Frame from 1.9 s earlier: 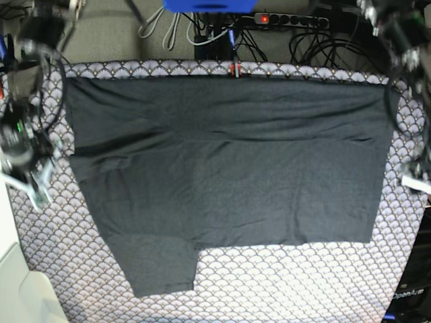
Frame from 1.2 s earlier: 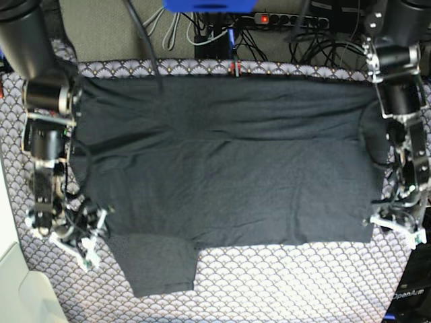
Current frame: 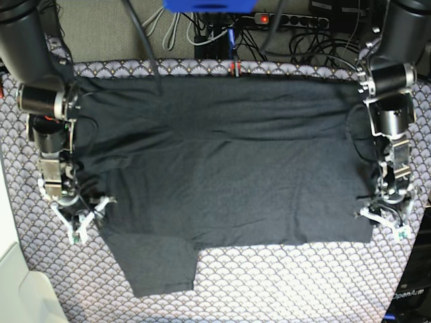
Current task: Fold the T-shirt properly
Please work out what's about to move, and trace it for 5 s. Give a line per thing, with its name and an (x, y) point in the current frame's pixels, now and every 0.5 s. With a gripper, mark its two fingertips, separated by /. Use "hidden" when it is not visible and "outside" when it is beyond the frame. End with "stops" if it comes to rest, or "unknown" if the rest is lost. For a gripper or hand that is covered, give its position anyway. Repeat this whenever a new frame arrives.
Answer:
dark grey T-shirt: (226, 166) (226, 166) (226, 166) (226, 166) (226, 166) (226, 166) (226, 166) (225, 166) (224, 164) (223, 157) (223, 152)
robot's left gripper: (394, 217)/(380, 223) (394, 215)/(379, 221) (391, 214)/(376, 220) (393, 227)/(379, 233) (389, 213)/(374, 217) (386, 203)/(372, 208) (378, 202)/(373, 204) (374, 205)/(373, 206) (367, 209)/(366, 209) (381, 203)/(380, 203) (385, 199)/(384, 199)
robot's right gripper: (105, 220)/(89, 221) (106, 214)/(92, 215) (105, 214)/(103, 214) (106, 214)/(105, 214) (106, 214)/(105, 214) (106, 214)/(105, 214) (106, 214)/(105, 214) (106, 215)/(105, 215) (102, 208)/(100, 209) (85, 199)/(84, 200) (80, 189)/(79, 189)

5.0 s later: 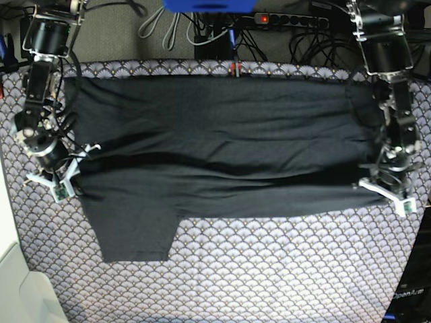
dark grey T-shirt: (223, 151) (224, 147) (224, 143) (225, 137) (224, 130) (222, 124) (219, 119) stops
robot's left gripper: (387, 198)/(386, 198) (405, 205)/(404, 206) (406, 201)/(405, 201) (418, 189)/(417, 189) (414, 172)/(413, 173) (408, 151)/(407, 152) (406, 142)/(405, 142) (403, 127)/(402, 128) (404, 112)/(391, 117) (404, 110)/(391, 115) (407, 106)/(386, 114)
robot's right gripper: (82, 189)/(80, 190) (80, 193)/(79, 193) (72, 184)/(70, 184) (70, 175)/(69, 175) (69, 152)/(68, 153) (56, 138)/(55, 139) (64, 119)/(63, 120) (67, 109)/(65, 110) (72, 104)/(57, 110) (47, 134)/(31, 138) (83, 177)/(69, 184)

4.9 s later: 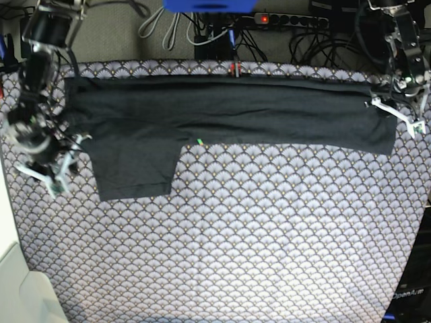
dark grey T-shirt: (218, 117) (218, 117) (218, 117) (218, 117) (219, 116) (224, 115) (229, 113) stops
robot's left gripper: (407, 106)/(387, 114) (409, 113)/(388, 120) (417, 108)/(397, 117) (416, 109)/(396, 118) (417, 109)/(396, 118) (417, 110)/(396, 118) (422, 111)/(401, 120) (421, 110)/(401, 120) (424, 117)/(404, 126) (409, 120)/(390, 129) (399, 124)/(379, 132)
robot's right gripper: (75, 170)/(61, 177) (94, 190)/(81, 195) (109, 191)/(96, 196) (103, 194)/(103, 194) (87, 188)/(87, 188) (82, 151)/(81, 152) (67, 127)/(66, 127) (73, 104)/(72, 104) (77, 100)/(76, 101) (85, 92)/(72, 98) (85, 92)/(72, 98)

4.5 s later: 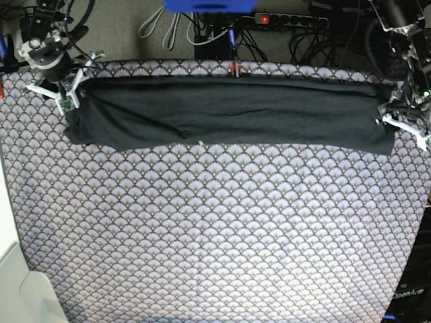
dark grey T-shirt: (230, 112) (229, 112) (229, 111) (229, 112) (211, 113) (193, 112) (189, 112) stops
robot's left gripper: (409, 120)/(390, 129) (399, 124)/(379, 132) (388, 124)/(385, 125) (383, 127)/(380, 128) (332, 147)/(329, 147) (253, 138)/(250, 137) (241, 131)/(238, 131) (234, 138)/(231, 138) (248, 132)/(227, 130) (242, 135)/(218, 130) (249, 129)/(249, 129)

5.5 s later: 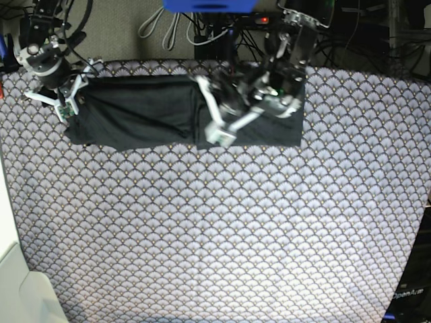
robot's left gripper: (206, 96)/(205, 96) (250, 131)/(249, 131) (299, 129)/(298, 129) (301, 127)/(300, 127) (301, 130)/(301, 130) stops
robot's right gripper: (83, 99)/(70, 105) (82, 101)/(69, 108) (81, 100)/(62, 109) (66, 101)/(46, 110) (59, 123)/(34, 131) (83, 108)/(59, 117) (86, 106)/(62, 115) (68, 129)/(42, 136) (84, 117)/(58, 123) (94, 112)/(69, 118) (95, 107)/(72, 113)

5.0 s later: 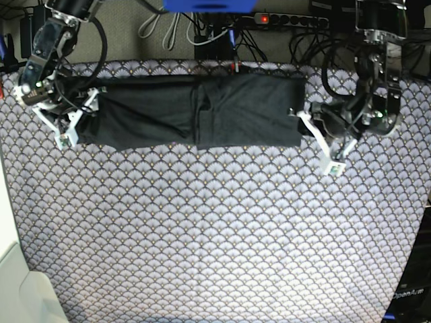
dark grey T-shirt: (187, 111) (187, 111) (187, 111) (189, 111) (206, 111) (237, 110) (245, 109) (247, 109) (249, 108) (252, 107) (253, 107)
robot's left gripper: (303, 130)/(303, 130) (330, 138)/(330, 138) (362, 135)/(361, 135) (362, 130)/(361, 130) (388, 121)/(388, 121) (430, 113)/(429, 113) outside outside stops
robot's right gripper: (95, 107)/(72, 113) (94, 108)/(71, 113) (105, 107)/(84, 112) (95, 110)/(91, 111) (126, 119)/(122, 122) (231, 108)/(228, 112) (256, 105)/(254, 110) (278, 106)/(276, 111) (290, 106)/(282, 121) (302, 107)/(292, 129) (280, 99)/(274, 110)

